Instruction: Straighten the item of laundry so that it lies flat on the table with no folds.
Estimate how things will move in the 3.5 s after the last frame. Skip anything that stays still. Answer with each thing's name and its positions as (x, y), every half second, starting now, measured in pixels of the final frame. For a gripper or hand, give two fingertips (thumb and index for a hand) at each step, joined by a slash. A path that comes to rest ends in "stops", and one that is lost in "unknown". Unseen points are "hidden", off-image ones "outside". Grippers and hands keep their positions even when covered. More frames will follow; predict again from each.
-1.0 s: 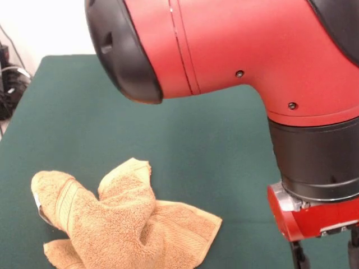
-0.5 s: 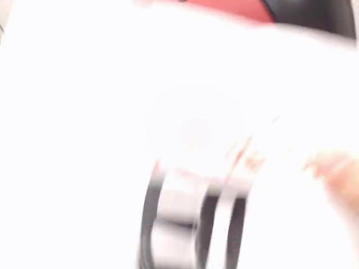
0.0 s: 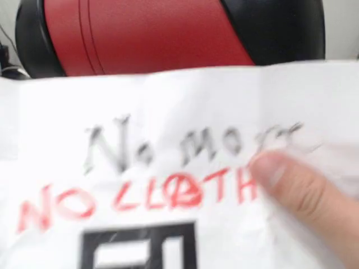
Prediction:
white paper sign with black marker and NO CLOTH text: (157, 224) (151, 224) (149, 230) (149, 223) (174, 177) hidden hidden hidden
white paper sign with Reset Please text: hidden hidden hidden hidden hidden (226, 256) (185, 205) (171, 137)
robot gripper: outside outside outside outside (182, 268)/(236, 258) (176, 261)/(228, 248) (162, 250)/(213, 239) (157, 247)/(208, 235)
hand on the right: (251, 160)/(303, 174) (260, 155)/(309, 174) (252, 164)/(303, 179) (252, 155)/(303, 174) (327, 110)/(353, 140) (279, 230)/(257, 200) (291, 216)/(296, 214) (297, 196)/(325, 207)
hand on the left: outside outside outside outside outside outside (8, 217)/(73, 248) (7, 202)/(36, 230)

